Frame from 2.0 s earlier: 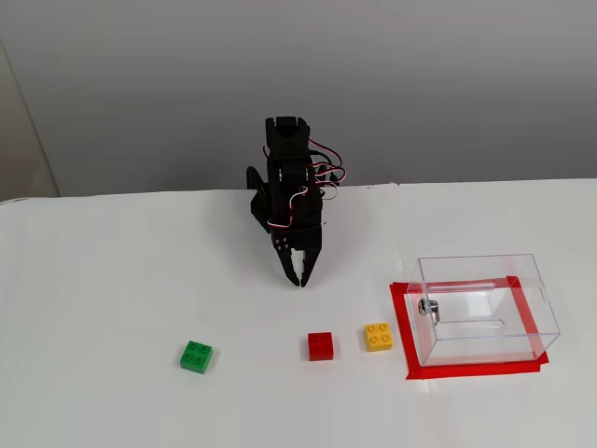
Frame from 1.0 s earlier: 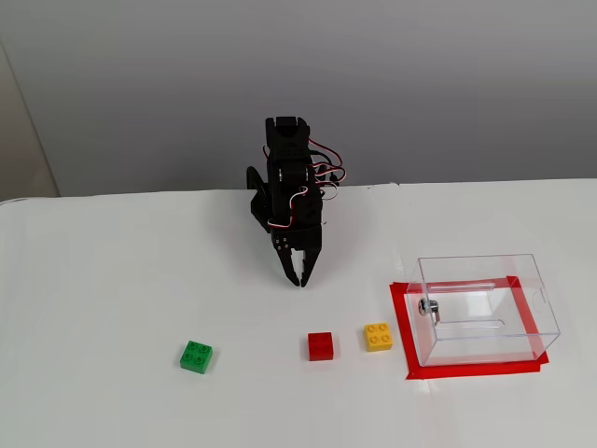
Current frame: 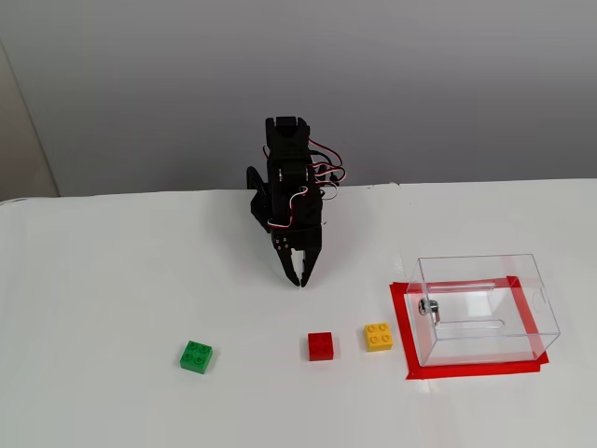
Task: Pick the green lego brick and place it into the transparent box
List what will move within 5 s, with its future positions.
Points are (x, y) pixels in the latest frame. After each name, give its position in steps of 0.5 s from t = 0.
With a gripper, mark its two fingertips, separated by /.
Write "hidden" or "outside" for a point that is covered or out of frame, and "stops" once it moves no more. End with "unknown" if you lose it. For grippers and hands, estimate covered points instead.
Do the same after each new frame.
black robot gripper: (298, 286)/(303, 286) (298, 286)/(303, 286) (286, 280)/(290, 282) (268, 284)/(272, 287) (242, 303)/(246, 306) (218, 319)/(224, 322) (185, 325)/(215, 334) (170, 334)/(218, 345) (173, 348)/(222, 358) (170, 353)/(218, 363) (177, 356)/(217, 364)

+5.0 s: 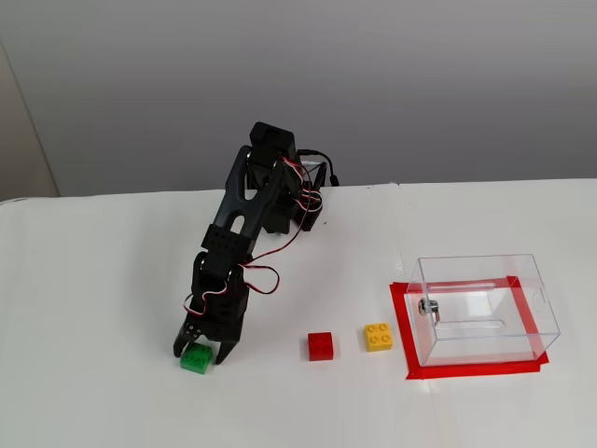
green lego brick: (196, 357) (204, 359) (202, 354) (199, 336) (232, 324) (326, 320) (409, 309) (459, 296) (506, 285) (493, 303) (481, 334)
black robot gripper: (177, 357)/(217, 364) (189, 357)/(217, 363) (187, 351)/(217, 357) (183, 335)/(217, 343) (214, 328)/(250, 332) (306, 330)/(341, 323) (391, 323)/(418, 308) (444, 312)/(464, 295) (494, 301)/(506, 283) (485, 307)/(499, 282) (477, 312)/(492, 282)

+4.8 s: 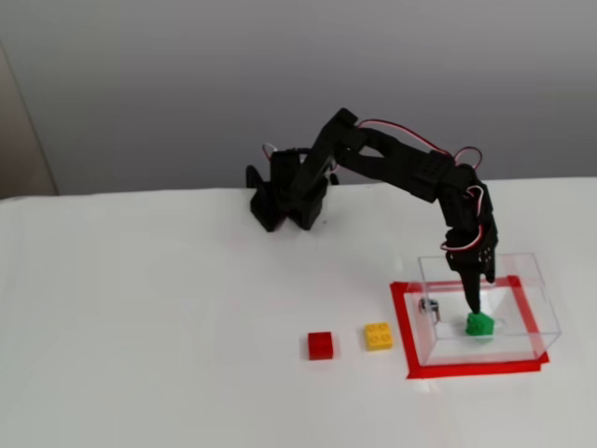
green lego brick: (479, 326) (482, 343) stops
black robot gripper: (477, 313)/(492, 282) (478, 312)/(492, 282) (482, 287)/(488, 282) (447, 275)/(453, 272) (381, 266)/(388, 264) (324, 261)/(329, 261) (304, 271)/(310, 272) (298, 289)/(303, 290) (296, 298)/(301, 298) (297, 288)/(302, 289) (298, 286)/(302, 287)

